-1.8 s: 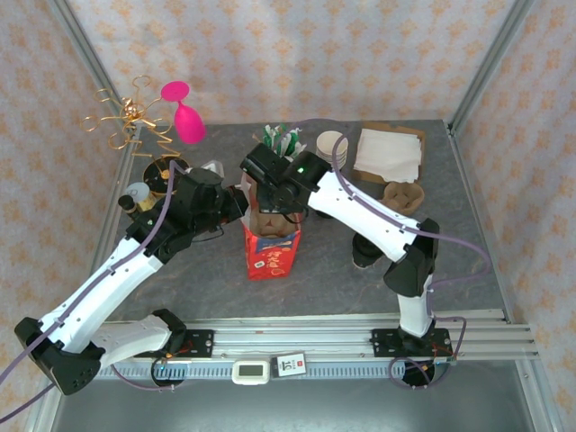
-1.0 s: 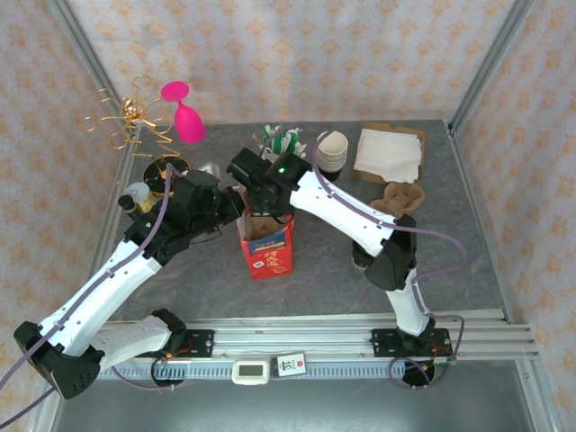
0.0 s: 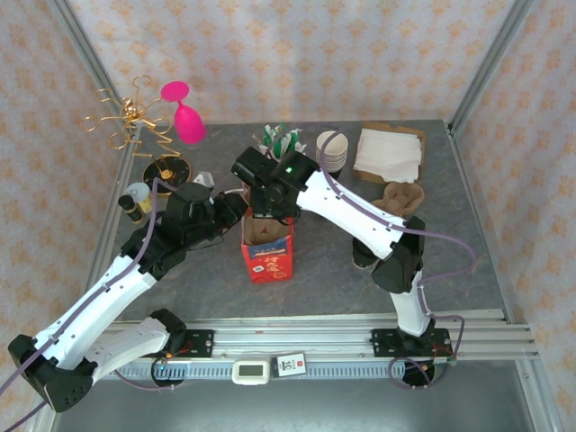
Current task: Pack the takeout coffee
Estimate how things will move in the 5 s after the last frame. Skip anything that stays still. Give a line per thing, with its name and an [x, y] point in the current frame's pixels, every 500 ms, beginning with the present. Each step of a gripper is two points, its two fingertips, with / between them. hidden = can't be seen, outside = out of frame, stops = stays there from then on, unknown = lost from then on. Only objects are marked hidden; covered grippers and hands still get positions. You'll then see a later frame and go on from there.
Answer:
red paper bag: [267, 229] [270, 229] [281, 231] [291, 232] [288, 232] [286, 231] [284, 230] [283, 230] [283, 230] [282, 230] [290, 230]
brown pulp cup carrier: [266, 222] [269, 224] [280, 226] [291, 229] [288, 228] [285, 227] [283, 226] [282, 226] [282, 227] [281, 228] [292, 231]
robot's left gripper: [243, 204]/[246, 201] [243, 204]/[243, 204] [269, 208]/[269, 208] [270, 208]/[270, 208] [267, 206]/[267, 206] [265, 208]/[265, 208] [263, 210]/[263, 210] [261, 210]/[261, 210] [260, 211]/[260, 210] [256, 211]/[257, 211] [253, 212]/[253, 212]
robot's right gripper: [267, 212]/[271, 212] [271, 214]/[275, 214] [292, 216]/[296, 217] [291, 219]/[295, 219] [288, 222]/[293, 222] [285, 220]/[292, 220] [281, 216]/[288, 217] [281, 217]/[290, 217] [278, 217]/[293, 217] [274, 214]/[293, 215] [274, 213]/[295, 214]

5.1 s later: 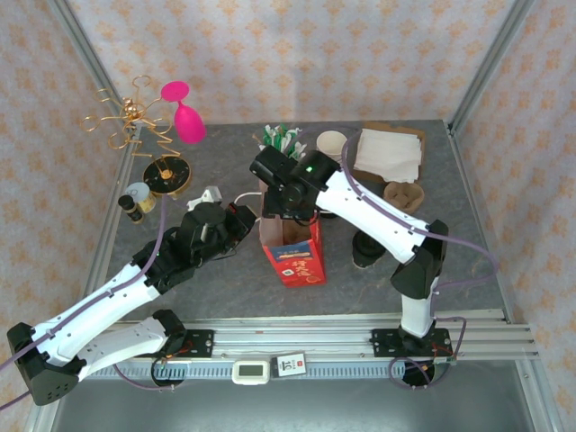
robot's left gripper: [253, 212]/[253, 212] [253, 208]/[253, 208] [250, 206]/[250, 206] [251, 205]/[251, 204] [251, 204]/[251, 204] [249, 201]/[249, 201] [249, 187]/[256, 184] [250, 189]/[260, 187] [248, 192]/[259, 189] stops
robot's right gripper: [274, 212]/[296, 213] [267, 211]/[292, 212] [266, 210]/[291, 211] [270, 207]/[292, 207] [269, 206]/[292, 207] [267, 195]/[287, 197] [322, 182]/[345, 189] [367, 220]/[393, 228] [358, 236]/[390, 243] [357, 238]/[388, 242] [357, 240]/[385, 242]

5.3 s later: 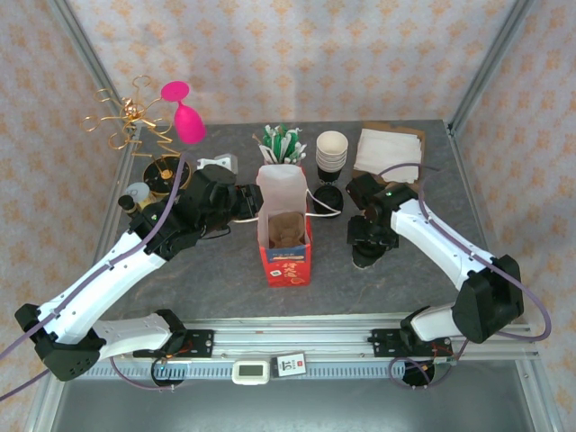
red paper bag: [284, 226] [284, 226] [284, 226] [280, 223] [266, 218] [256, 212] [248, 203] [245, 199] [246, 199] [250, 198] [259, 197]
brown pulp cup carrier: [287, 231] [287, 231] [287, 231] [282, 230] [269, 226] [259, 220] [249, 211] [243, 208] [243, 208] [246, 208] [254, 207]
black lidded coffee cup: [368, 247] [368, 244] [367, 241] [365, 235] [352, 229] [333, 222] [320, 212] [310, 202] [297, 190] [284, 183] [275, 188]
robot's left gripper: [245, 195]/[257, 192] [243, 198]/[259, 194] [251, 208]/[269, 205] [255, 202]/[256, 202] [237, 194]/[238, 194] [226, 191]/[226, 191] [221, 179]/[221, 179] [219, 175]/[219, 175] [221, 176]/[221, 176] [228, 174]/[228, 174] [235, 171]/[235, 171]
robot's right gripper: [357, 240]/[384, 242] [360, 240]/[382, 241] [360, 232]/[381, 234] [360, 224]/[382, 226] [347, 219]/[368, 220] [331, 210]/[352, 211] [319, 201]/[340, 203] [313, 190]/[334, 194] [306, 179]/[326, 183] [292, 172]/[312, 177] [281, 175]/[301, 179]

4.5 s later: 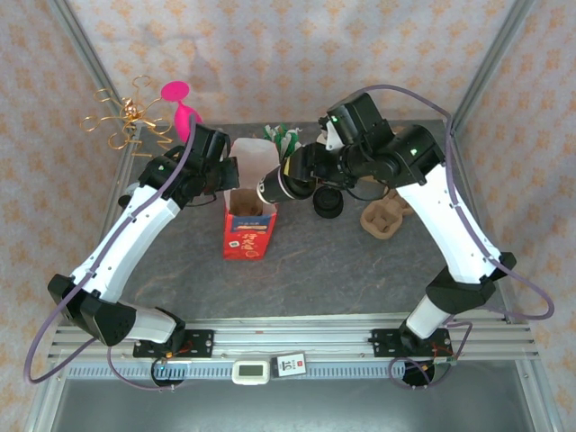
red paper bag: [250, 198] [259, 197] [271, 196] [286, 202] [285, 209] [288, 213] stops
black lidded coffee cup: [284, 183] [275, 188] [279, 196] [289, 202] [299, 212] [295, 214] [292, 216] stops
robot's left gripper: [228, 174]/[228, 174] [235, 171]/[235, 171] [249, 170]/[250, 170] [267, 176]/[267, 176] [267, 179]/[267, 179] [269, 182]/[269, 182] [263, 187]/[263, 187] stops
robot's right gripper: [292, 172]/[312, 177] [281, 175]/[301, 179] [282, 185]/[302, 189] [288, 195]/[309, 197] [295, 204]/[316, 205] [286, 209]/[307, 209] [285, 215]/[306, 214] [284, 223]/[305, 221] stops

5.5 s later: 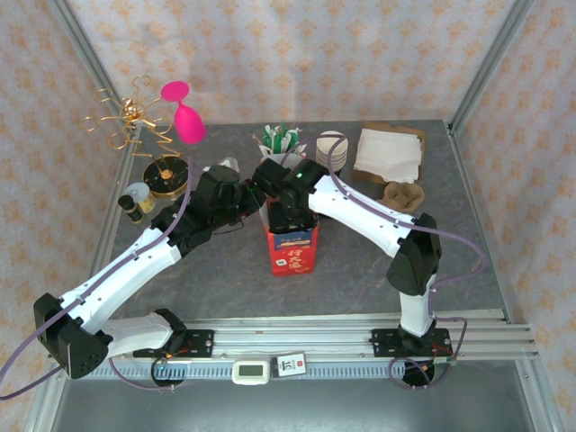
red paper bag: [289, 215] [290, 215] [290, 215] [289, 214] [287, 210] [284, 208] [284, 203] stops
robot's left gripper: [260, 193]/[262, 192] [257, 192]/[261, 189] [253, 192]/[255, 190] [251, 191]/[253, 189] [250, 192]/[253, 190] [248, 195]/[251, 193] [248, 195]/[251, 193] [246, 195]/[251, 192] [244, 196]/[250, 193] stops

